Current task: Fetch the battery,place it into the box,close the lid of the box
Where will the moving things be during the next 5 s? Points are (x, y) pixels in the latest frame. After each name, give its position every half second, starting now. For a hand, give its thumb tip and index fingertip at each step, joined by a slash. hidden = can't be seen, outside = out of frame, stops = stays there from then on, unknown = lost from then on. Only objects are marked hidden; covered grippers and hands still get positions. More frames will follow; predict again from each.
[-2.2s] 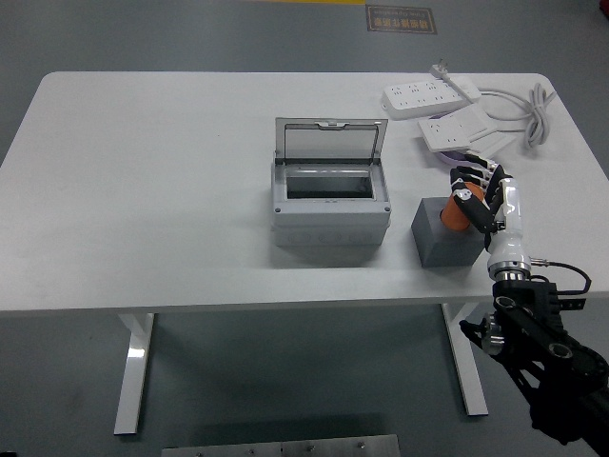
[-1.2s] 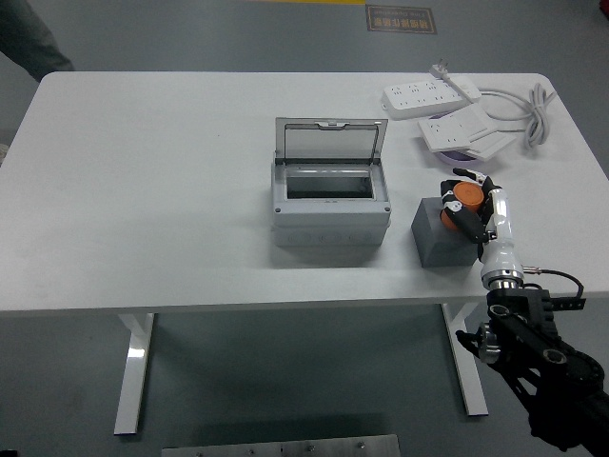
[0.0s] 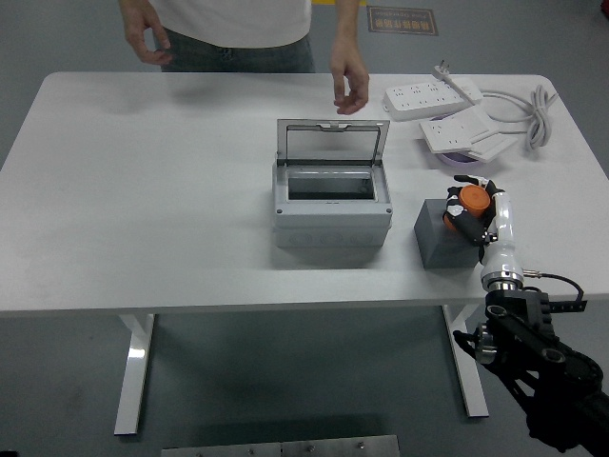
orange cylindrical battery: (466, 208) (454, 207) (453, 193) (454, 176) (431, 164) (390, 160) (350, 158) (336, 159) (338, 161) (333, 165) (329, 169)
five-fingered robot hand: (451, 196)/(455, 178) (438, 191)/(439, 170) (435, 179)/(436, 156) (430, 165)/(429, 144) (406, 164)/(404, 137) (369, 173)/(367, 133) (330, 171)/(324, 131) (315, 171)/(311, 133) (315, 170)/(314, 134) (309, 173)/(310, 138) (304, 173)/(302, 151)
human hand on the left: (167, 47)/(171, 60) (281, 120)/(265, 140) (292, 156)/(274, 160) (292, 156)/(273, 158) (292, 155)/(274, 156) (292, 155)/(275, 153) stops
human hand on the right: (338, 103)/(340, 110) (365, 149)/(383, 155) (365, 154)/(382, 155) stops

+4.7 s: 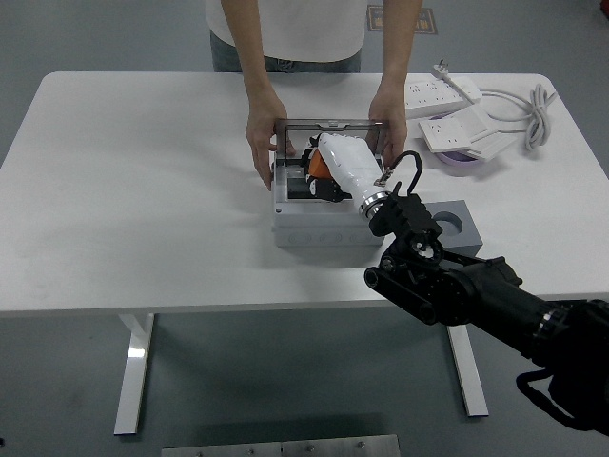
orange cylindrical battery: (331, 169) (328, 169) (327, 197) stops
five-fingered robot hand: (307, 176)/(310, 141) (302, 171)/(296, 157) (285, 177)/(295, 160) (297, 176)/(311, 161) (301, 126)/(317, 113) (306, 94)/(323, 84) (312, 100)/(328, 84) (308, 112)/(332, 95) (304, 137)/(327, 119) (306, 152)/(329, 131) (311, 163)/(332, 139)

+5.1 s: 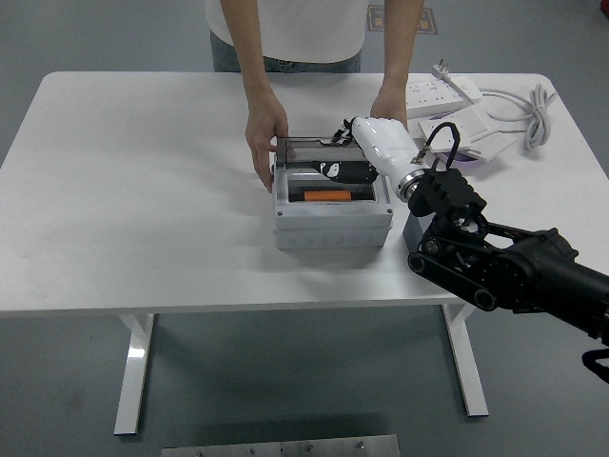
transparent box lid: (332, 152) (333, 156) (332, 177) (332, 183) stops
five-fingered robot hand: (312, 165)/(333, 141) (318, 166)/(340, 142) (322, 186)/(342, 162) (332, 177)/(354, 157) (385, 142)/(407, 134) (438, 125)/(443, 117) (457, 120)/(446, 116) (477, 104)/(450, 112) (472, 105)/(457, 106) (463, 119)/(461, 110) (458, 127)/(458, 117)
human hand on the left: (293, 156)/(277, 149) (293, 156)/(278, 149) (293, 156)/(278, 150) (295, 132)/(260, 157) (288, 100)/(274, 123) (246, 70)/(240, 87) (195, 50)/(198, 62) (76, 54)/(76, 63) outside outside outside

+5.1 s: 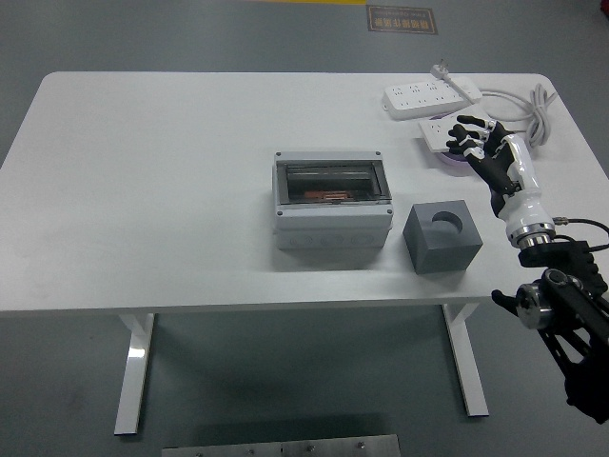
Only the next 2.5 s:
five-fingered robot hand: (457, 129)/(458, 118) (469, 124)/(467, 110) (492, 122)/(491, 109) (490, 122)/(488, 109) (482, 123)/(479, 111) (470, 126)/(465, 113)

